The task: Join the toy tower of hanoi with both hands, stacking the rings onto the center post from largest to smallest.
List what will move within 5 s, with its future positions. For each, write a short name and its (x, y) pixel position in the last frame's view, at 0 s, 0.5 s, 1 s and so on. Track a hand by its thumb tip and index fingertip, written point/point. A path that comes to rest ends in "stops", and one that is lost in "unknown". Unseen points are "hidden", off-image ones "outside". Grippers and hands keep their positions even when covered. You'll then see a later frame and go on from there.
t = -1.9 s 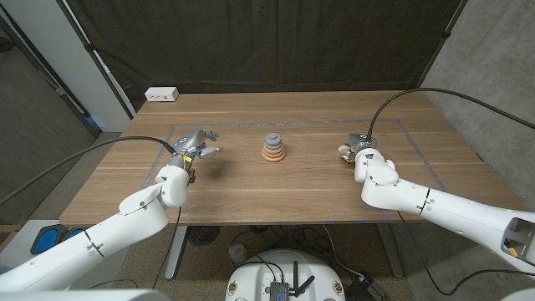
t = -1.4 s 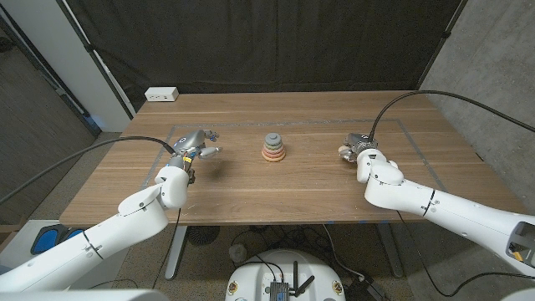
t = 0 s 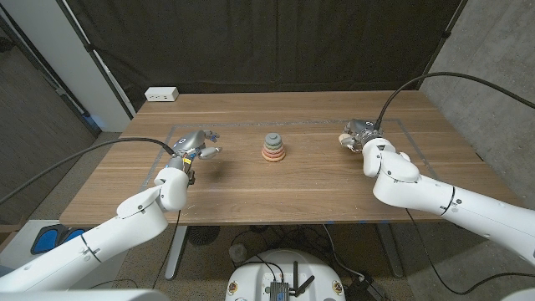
small cream ring: (344, 139) (343, 134) (338, 132) (329, 130) (319, 128) (309, 126) (298, 125) (289, 125) (283, 125) (277, 126) (272, 128)
right robot hand: (341, 142)/(344, 133) (340, 138)/(343, 128) (335, 137)/(337, 127) (328, 134)/(328, 124) (319, 132)/(318, 122) (310, 131)/(307, 120) (300, 129)/(296, 119) (291, 129)/(287, 119) (284, 129)/(280, 119) (278, 130)/(274, 121) (274, 132)/(269, 122)

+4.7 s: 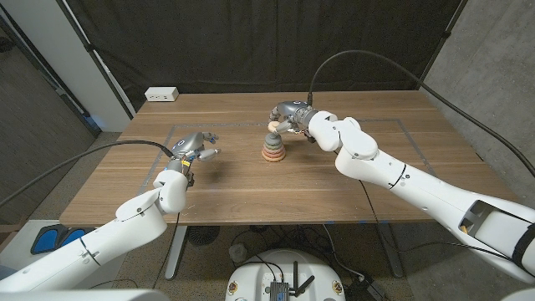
right robot hand: (276, 130)/(271, 121) (273, 133)/(268, 123) (273, 135)/(269, 125) (273, 136)/(268, 127) (273, 137)/(268, 128) (273, 138)/(268, 128) (273, 139)/(269, 129) (273, 140)/(270, 129) (273, 140)/(270, 129) (276, 139)/(273, 126) (286, 135)/(282, 122)

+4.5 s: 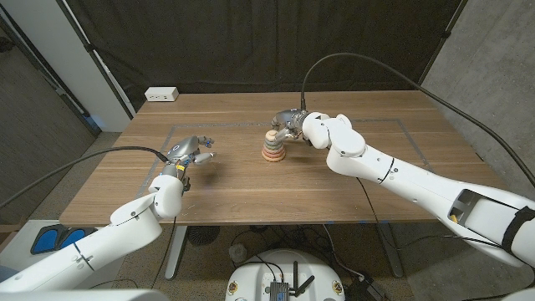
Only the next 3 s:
left robot hand: (214, 154)/(213, 141) (216, 150)/(214, 138) (221, 145)/(217, 132) (225, 142)/(222, 129) (227, 141)/(223, 129) stops
right robot hand: (276, 139)/(273, 126) (286, 135)/(282, 122) (304, 133)/(301, 120) (318, 134)/(314, 120) (328, 136)/(325, 120) (337, 138)/(336, 122) (345, 141)/(346, 123)

